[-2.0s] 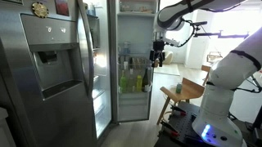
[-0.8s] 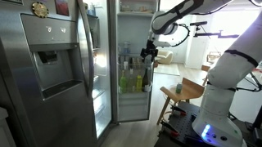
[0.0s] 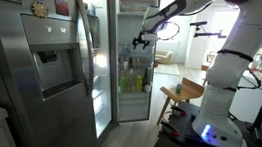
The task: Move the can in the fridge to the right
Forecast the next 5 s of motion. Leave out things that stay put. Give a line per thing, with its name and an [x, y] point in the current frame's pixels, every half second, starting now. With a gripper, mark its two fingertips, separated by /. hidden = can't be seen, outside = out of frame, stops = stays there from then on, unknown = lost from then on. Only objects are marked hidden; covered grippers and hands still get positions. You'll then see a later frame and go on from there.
gripper: [143, 49]/[134, 49] [138, 46]/[129, 46] [135, 43]/[126, 43] [133, 42]/[125, 42] [133, 41]/[125, 42] [131, 42]/[123, 43] [130, 44]/[123, 45] [129, 45]/[123, 45] [130, 45]/[124, 45] [132, 44]/[126, 45] [134, 44]/[128, 45]

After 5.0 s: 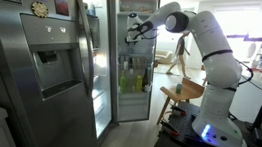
blue and silver can: [131, 48] [133, 48] [137, 48] [140, 48] [143, 48] [145, 48] stops
gripper: [134, 44]/[128, 45] [137, 44]/[131, 45] [140, 45]/[134, 45] [143, 45]/[138, 45] [147, 45]/[141, 45] [149, 45]/[143, 45] [149, 45]/[143, 45] [150, 45]/[142, 45] [149, 43]/[142, 43] [150, 39]/[142, 39] [148, 40]/[139, 40]

